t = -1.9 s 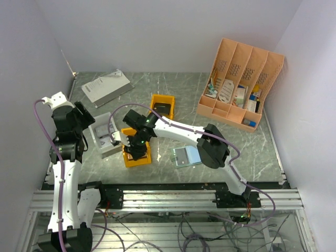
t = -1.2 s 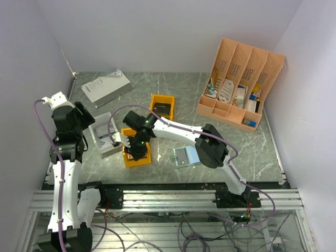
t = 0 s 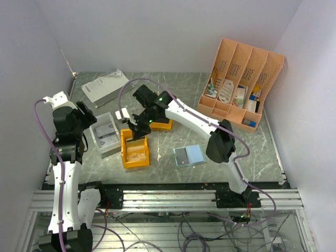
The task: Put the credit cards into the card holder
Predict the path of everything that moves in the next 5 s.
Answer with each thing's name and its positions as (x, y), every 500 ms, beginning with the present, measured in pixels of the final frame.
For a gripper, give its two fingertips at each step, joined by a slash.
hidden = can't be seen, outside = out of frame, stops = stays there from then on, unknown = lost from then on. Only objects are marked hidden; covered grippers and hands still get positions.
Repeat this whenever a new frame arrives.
orange credit card with black stripe: (135, 140) (145, 146) (162, 134) (181, 116) (189, 107) (188, 107) (187, 108) (188, 112) (183, 122) (183, 124) (183, 125)
robot's left gripper: (78, 118)/(91, 111) (100, 110)/(111, 108) (120, 109)/(128, 112) (142, 117)/(146, 117) (166, 119)/(167, 113) (180, 120)/(182, 113) (188, 114)/(188, 113) (189, 117)/(189, 117) (180, 127)/(180, 127) (181, 129)/(181, 129) (181, 130)/(181, 130)
robot's right gripper: (133, 141)/(133, 140) (147, 145)/(146, 145) (157, 145)/(156, 144) (193, 107)/(193, 106) (192, 103)/(192, 103) (190, 105)/(190, 106) (189, 104)/(189, 105) (189, 104)/(190, 107) (192, 118)/(190, 113) (187, 119)/(186, 117) (185, 122)/(185, 122)

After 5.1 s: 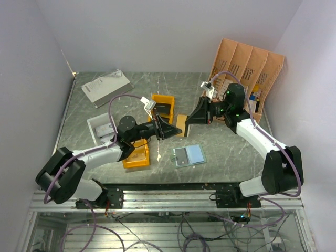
orange credit card with black stripe: (183, 125) (187, 135) (192, 149) (193, 152) (192, 153) (192, 154) (191, 155) stops
robot's left gripper: (181, 130)/(181, 130) (163, 131)/(166, 132) (173, 153)/(178, 156) (178, 162)/(184, 165) (171, 161)/(177, 162) stops
robot's right gripper: (185, 122)/(185, 122) (189, 127)/(189, 127) (193, 145)/(193, 145) (193, 148)/(194, 148) (193, 150)/(193, 150) (193, 151)/(193, 152) (192, 152)/(192, 152) stops

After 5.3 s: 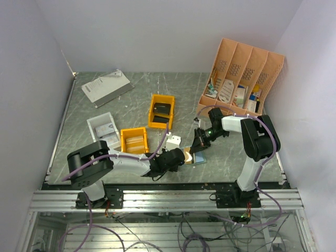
robot's left gripper: (173, 161)/(178, 163) (173, 161)/(178, 163) (173, 161)/(177, 163) (173, 161)/(177, 162) (173, 161)/(177, 162) (173, 161)/(177, 162) (173, 161)/(177, 162) (173, 161)/(177, 162) (178, 154)/(183, 156) (200, 161)/(205, 162) (198, 158)/(202, 158)

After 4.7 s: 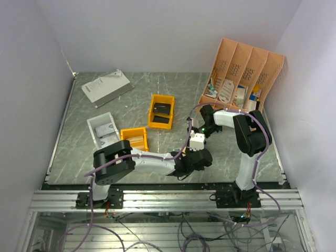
robot's left gripper: (199, 160)/(204, 161) (196, 157)/(200, 158) (193, 154)/(197, 154) (189, 155)/(193, 155) (186, 153)/(190, 153) (182, 149)/(186, 149) (170, 156)/(171, 156) (171, 158)/(171, 158) (171, 158)/(171, 158) (171, 158)/(171, 158) (174, 150)/(176, 151)
robot's right gripper: (186, 152)/(188, 153) (186, 152)/(188, 153) (186, 152)/(188, 153) (185, 152)/(188, 152) (185, 149)/(189, 150) (188, 147)/(189, 147) (188, 152)/(188, 152) (187, 154)/(187, 154) (185, 154)/(186, 154) (184, 154)/(185, 154) (183, 146)/(183, 145)

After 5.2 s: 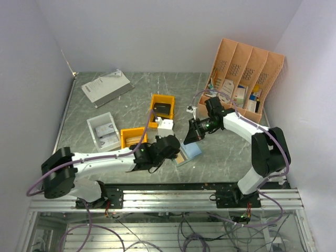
robot's left gripper: (173, 146)/(176, 146) (150, 134)/(158, 134) (122, 123)/(132, 120) (104, 132)/(114, 127) (100, 137)/(104, 129) (102, 138)/(104, 130) (104, 141)/(105, 131) (107, 141)/(107, 132) (106, 136)/(106, 127) (105, 130)/(105, 128) (103, 131)/(103, 130)
robot's right gripper: (184, 143)/(184, 143) (183, 135)/(184, 134) (182, 121)/(182, 119) (182, 133)/(181, 129) (183, 135)/(183, 131) stops

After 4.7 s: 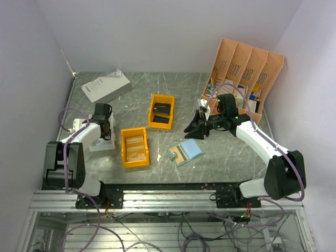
robot's left gripper: (104, 130)/(104, 128) (103, 132)/(103, 131) (102, 132)/(102, 131) (102, 132)/(102, 132) (102, 129)/(102, 129) (102, 132)/(103, 130) (102, 134)/(104, 130) (99, 134)/(102, 127) (100, 132)/(103, 122) stops

